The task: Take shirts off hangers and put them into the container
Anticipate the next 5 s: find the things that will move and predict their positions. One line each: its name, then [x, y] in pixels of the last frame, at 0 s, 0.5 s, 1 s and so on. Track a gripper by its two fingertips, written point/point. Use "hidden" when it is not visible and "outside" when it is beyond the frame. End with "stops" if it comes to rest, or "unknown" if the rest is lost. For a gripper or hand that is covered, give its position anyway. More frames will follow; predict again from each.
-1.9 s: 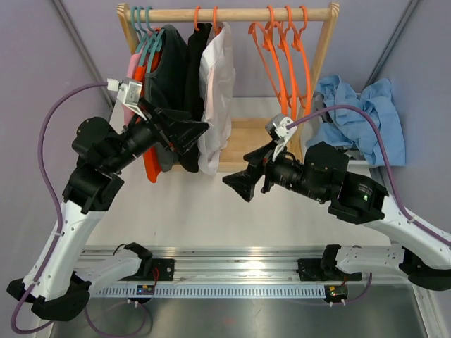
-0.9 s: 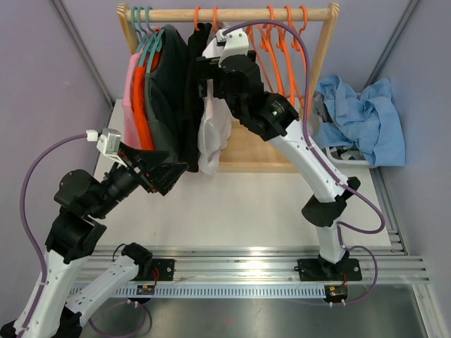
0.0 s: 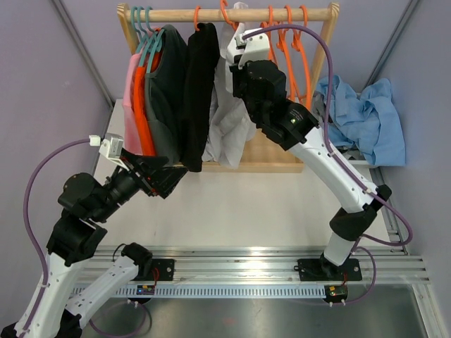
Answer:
white shirt: [231, 97] [255, 118] [272, 169] [281, 186] [283, 187] [283, 186] [283, 184] [281, 184] stops
orange hanger: [236, 45] [268, 81] [260, 148] [264, 164] [267, 162] [269, 160] [269, 160] [267, 160] stops
robot's left gripper: [168, 158]/[186, 166] [168, 155]/[185, 165] [214, 151]/[226, 164] [252, 153]/[263, 170] [262, 156]/[281, 176] [251, 157]/[273, 181] [249, 151]/[273, 173] [261, 155]/[272, 165] [254, 150]/[264, 161] [270, 154]/[276, 160] [272, 153]/[272, 153]
robot's right gripper: [239, 69]/[241, 69] [278, 113]/[279, 112] [278, 178]/[279, 177] [283, 191]/[284, 190] [283, 189]/[284, 188] [287, 190]/[288, 189] [289, 191]/[289, 189] [287, 191]/[288, 190] stops

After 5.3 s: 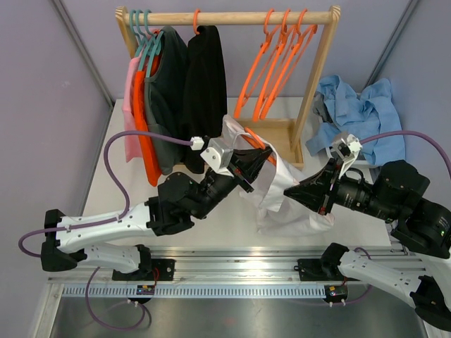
white shirt: [278, 183] [277, 180] [276, 180] [276, 180] [275, 182] [274, 188] [273, 193] [273, 194] [273, 194] [276, 189] [277, 188]
orange hanger: [265, 156] [265, 151] [264, 149] [264, 148] [264, 151] [264, 159] [263, 167] [262, 169] [262, 169] [264, 162] [264, 160]
robot's left gripper: [269, 147]/[269, 147] [267, 143]/[268, 143] [273, 140]/[273, 140] [273, 138]/[273, 139] [269, 137]/[270, 137] [241, 120]/[241, 120] [198, 120]/[198, 120] [139, 137]/[139, 137] [157, 126]/[149, 133] [236, 149]/[253, 158] [248, 150]/[262, 161]
robot's right gripper: [285, 190]/[286, 188] [286, 187]/[287, 185] [284, 186]/[285, 185] [282, 185]/[283, 183] [283, 183]/[284, 182] [280, 192]/[281, 191] [282, 194]/[282, 193] [279, 197]/[280, 195] [280, 198]/[280, 197] [283, 190]/[284, 189] [282, 187]/[283, 186]

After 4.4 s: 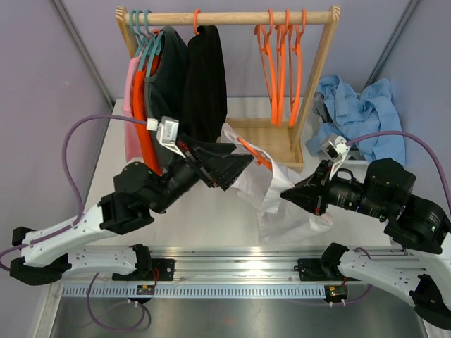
white shirt: [276, 189] [277, 188] [278, 187] [278, 188] [277, 187] [268, 179] [256, 172] [271, 176] [264, 185] [268, 205] [266, 205]
orange hanger: [264, 163] [264, 161] [264, 158] [263, 157] [262, 154] [254, 143] [244, 122] [244, 125] [238, 133] [257, 180] [258, 180]
robot's left gripper: [234, 144]/[250, 154] [244, 151]/[259, 161] [258, 145]/[273, 158] [266, 144]/[268, 145] [267, 140]/[268, 141] [254, 122]/[255, 123] [239, 96]/[240, 97] [236, 100]/[238, 101] [227, 108]/[228, 108] [256, 152]/[257, 153] [261, 156]/[262, 157]
robot's right gripper: [282, 192]/[283, 191] [282, 187]/[283, 186] [282, 188]/[282, 186] [282, 189]/[283, 187] [279, 194]/[288, 183] [277, 201]/[292, 181] [289, 194]/[289, 194] [358, 175]/[358, 175] [325, 173]/[325, 173] [306, 170]/[306, 170] [321, 162]/[347, 153]

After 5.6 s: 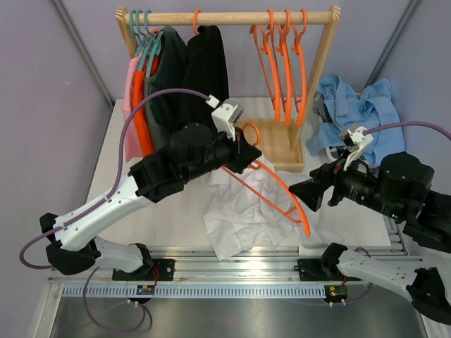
orange hanger: [258, 177] [263, 170] [263, 167] [268, 153] [269, 116] [255, 76] [251, 56] [262, 58] stops
robot's left gripper: [259, 151]/[260, 151] [262, 148]/[263, 149] [259, 144]/[263, 146] [241, 143]/[264, 157] [189, 148]/[211, 161] [191, 163]/[212, 174] [184, 168]/[205, 178] [182, 167]/[202, 177] [183, 165]/[206, 175] stops
robot's right gripper: [290, 186]/[309, 172] [282, 194]/[293, 184] [284, 189]/[285, 188] [287, 187]/[288, 185] [289, 140]/[291, 138] [262, 94]/[265, 94] [250, 82]/[253, 82] [253, 93]/[281, 90] [248, 168]/[274, 157] [271, 214]/[296, 214] [239, 203]/[262, 204]

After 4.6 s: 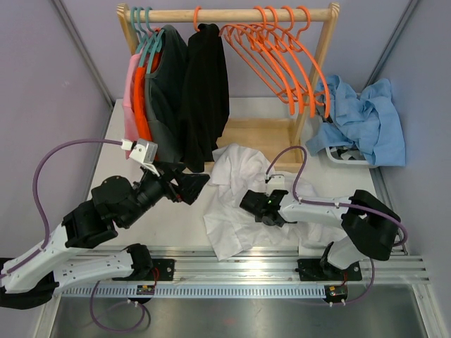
white shirt: [262, 204] [257, 205] [256, 200] [260, 198] [289, 185] [340, 146] [376, 104] [406, 59] [392, 70] [390, 71] [374, 89]
orange hanger: [261, 58] [262, 59] [259, 59] [256, 59] [255, 59] [254, 59] [253, 59] stops
robot's right gripper: [267, 215]/[291, 215] [236, 198]/[259, 199] [224, 187]/[245, 187] [238, 176]/[238, 176] [288, 177]/[288, 178] [381, 118]/[381, 118] [415, 33]/[415, 34] outside outside outside [418, 23]/[418, 24]

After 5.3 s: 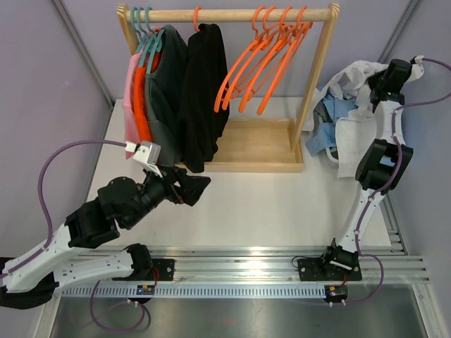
white shirt: [359, 107] [352, 120] [353, 119] [356, 118] stops
orange hanger: [249, 58] [249, 58] [250, 59] [250, 59] [249, 58] [250, 59] [251, 59] [251, 59] [252, 59] [256, 59] [261, 60]
black shirt: [204, 97] [204, 97] [204, 97] [204, 97] [204, 97] [204, 97] [204, 97] [205, 98] [206, 100] [221, 102] [254, 142]
orange hanger: [200, 52] [200, 52] [200, 52] [200, 52] [200, 52] [200, 52] [200, 52] [201, 53] [204, 53] [216, 51] [244, 102]
robot's left gripper: [187, 170]/[210, 178] [184, 173]/[206, 181] [183, 174]/[204, 182] [181, 173]/[202, 182] [181, 173]/[202, 182] [176, 176]/[195, 185] [173, 181]/[191, 189] [166, 183]/[183, 190] [166, 183]/[182, 190] [170, 182]/[189, 189] [183, 147]/[205, 160]
robot's right gripper: [373, 78]/[373, 78] [356, 112]/[358, 114] [365, 67]/[384, 86] [329, 75]/[355, 66] [226, 96]/[241, 80] [177, 91]/[205, 79] [174, 88]/[200, 81] [192, 84]/[199, 83] [210, 85]/[214, 84] [237, 76]/[241, 74] [292, 126]/[295, 124]

